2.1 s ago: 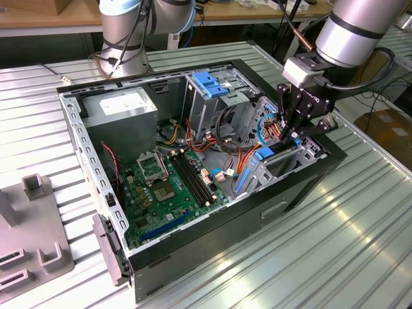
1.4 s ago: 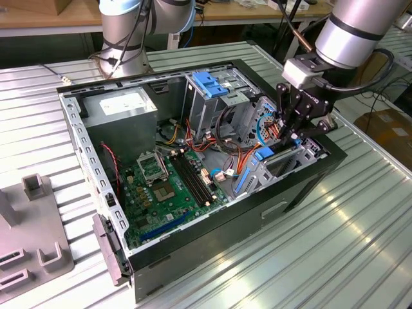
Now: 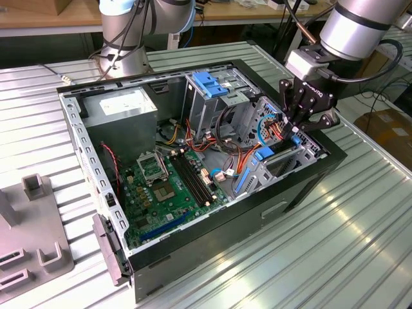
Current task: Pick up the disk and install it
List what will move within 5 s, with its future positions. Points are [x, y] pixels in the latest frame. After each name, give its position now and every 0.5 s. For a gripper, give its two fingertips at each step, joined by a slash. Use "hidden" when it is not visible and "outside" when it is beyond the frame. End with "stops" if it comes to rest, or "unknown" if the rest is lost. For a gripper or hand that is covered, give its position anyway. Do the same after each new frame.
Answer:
gripper: [288, 135]/[288, 135] [288, 134]/[288, 135] [288, 134]/[288, 135] [288, 134]/[288, 134] [291, 129]/[291, 129] [295, 121]/[295, 121] [287, 119]/[287, 119] [279, 111]/[280, 112] [279, 111]/[280, 112] [278, 111]/[283, 115] [279, 111]/[284, 115]

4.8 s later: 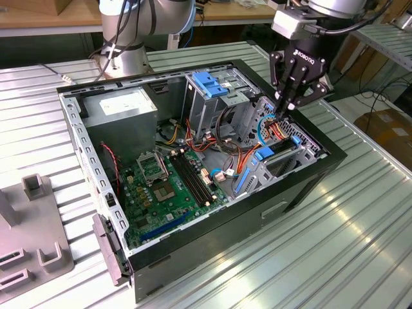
gripper: [279, 111]/[284, 116] [277, 111]/[283, 115] [277, 113]/[282, 118] [278, 117]/[280, 119] [279, 118]/[281, 120] [277, 119]/[279, 121] [284, 126]/[286, 128] [286, 131]/[288, 133] [285, 131]/[288, 133] [285, 131]/[287, 133] [282, 133]/[284, 135]

